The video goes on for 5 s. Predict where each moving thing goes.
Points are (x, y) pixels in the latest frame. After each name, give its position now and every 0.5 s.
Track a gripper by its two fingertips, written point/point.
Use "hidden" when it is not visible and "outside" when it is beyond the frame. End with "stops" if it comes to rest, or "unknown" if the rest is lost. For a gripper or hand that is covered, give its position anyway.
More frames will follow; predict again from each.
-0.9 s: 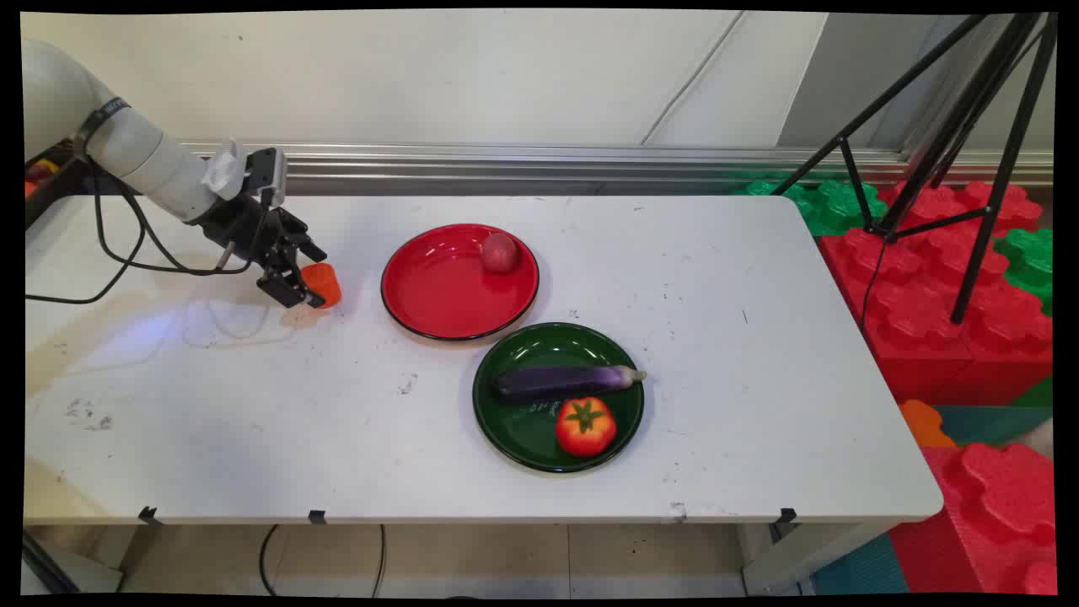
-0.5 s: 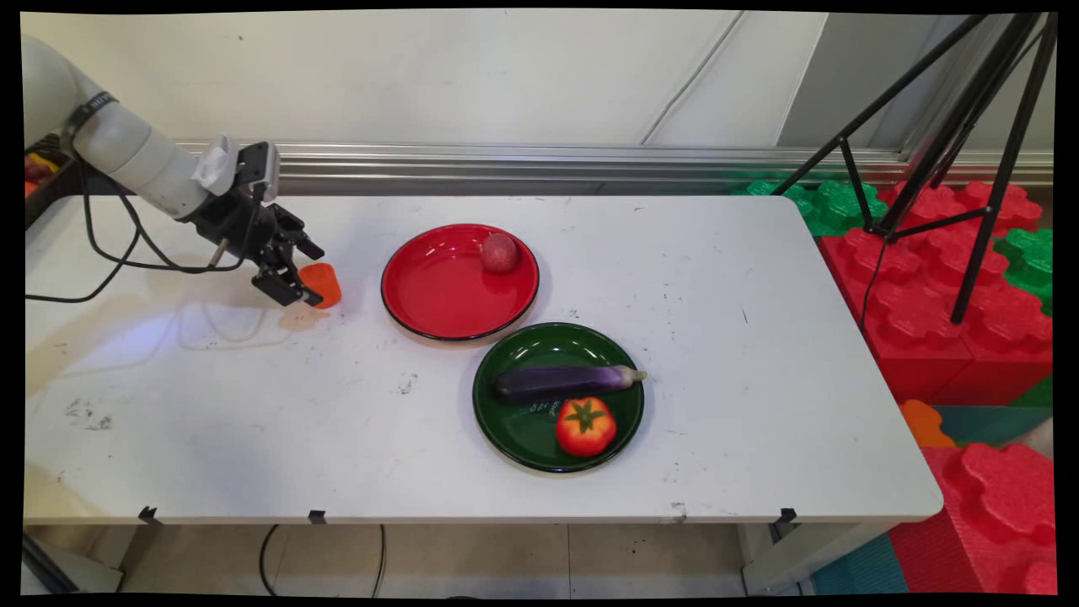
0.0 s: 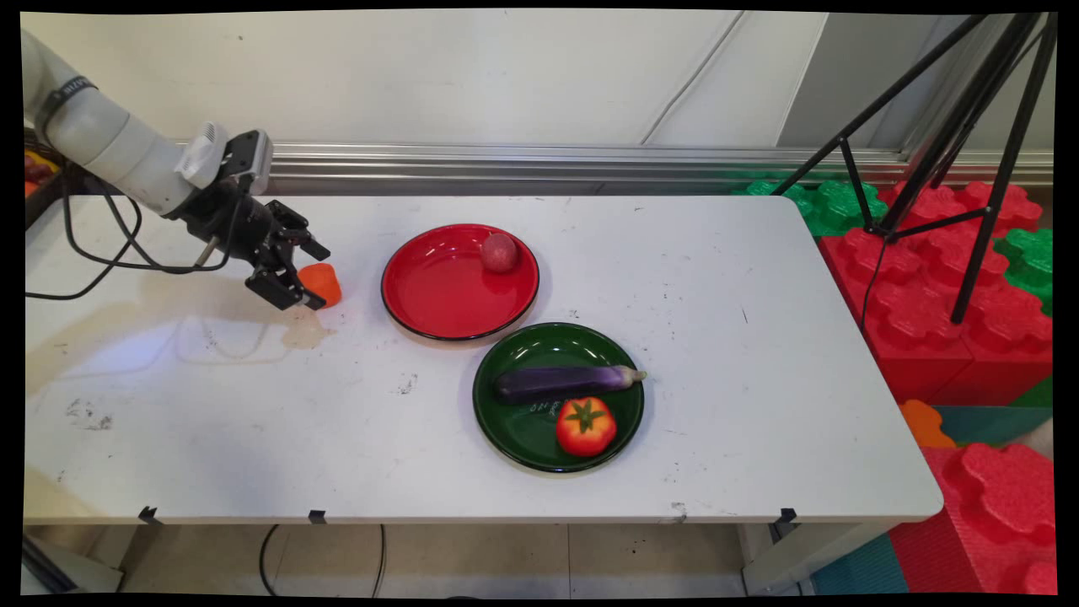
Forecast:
purple eggplant: (566, 381) (566, 381) (566, 381) (566, 381) (566, 381) (566, 381) (566, 381) (566, 381) (566, 377) (562, 362) (539, 344)
black robot gripper: (327, 255)/(322, 305) (345, 258)/(335, 312) (384, 261)/(373, 319) (432, 275)/(419, 336) (483, 307)/(475, 367) (512, 330)/(505, 388) (526, 344)/(517, 397) (536, 355)/(526, 399) (534, 362)/(529, 393) (527, 346)/(522, 378) (502, 328)/(496, 361)

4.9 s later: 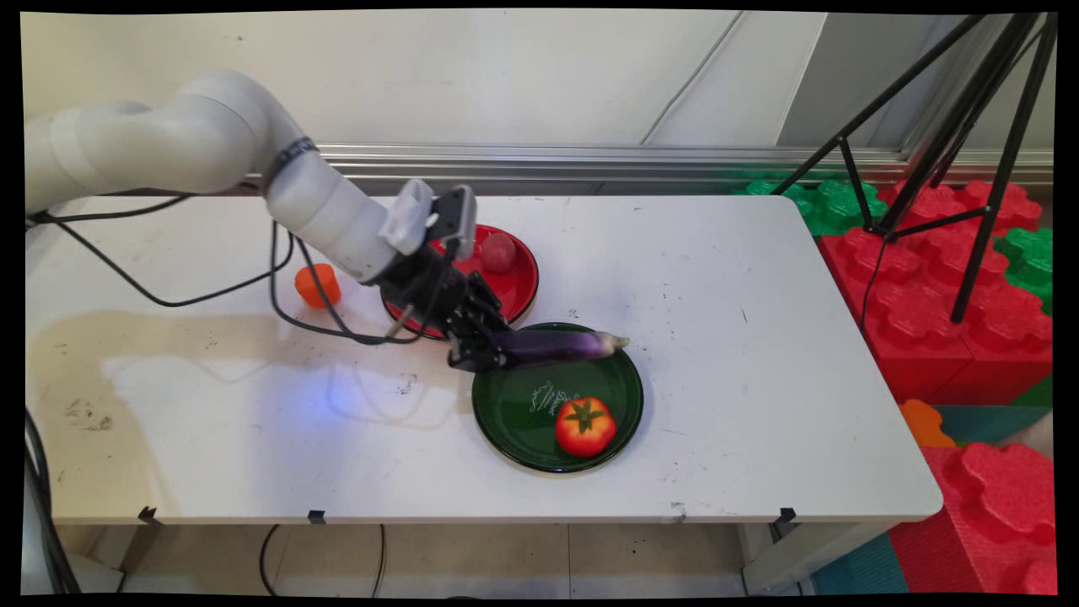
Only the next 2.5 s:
purple eggplant: (545, 346) (500, 332) (435, 329) (363, 331) (330, 337) (324, 349)
black robot gripper: (507, 330)/(502, 363) (463, 315)/(456, 350) (402, 307)/(393, 344) (331, 307)/(321, 344) (299, 314)/(289, 349) (293, 329)/(283, 361)

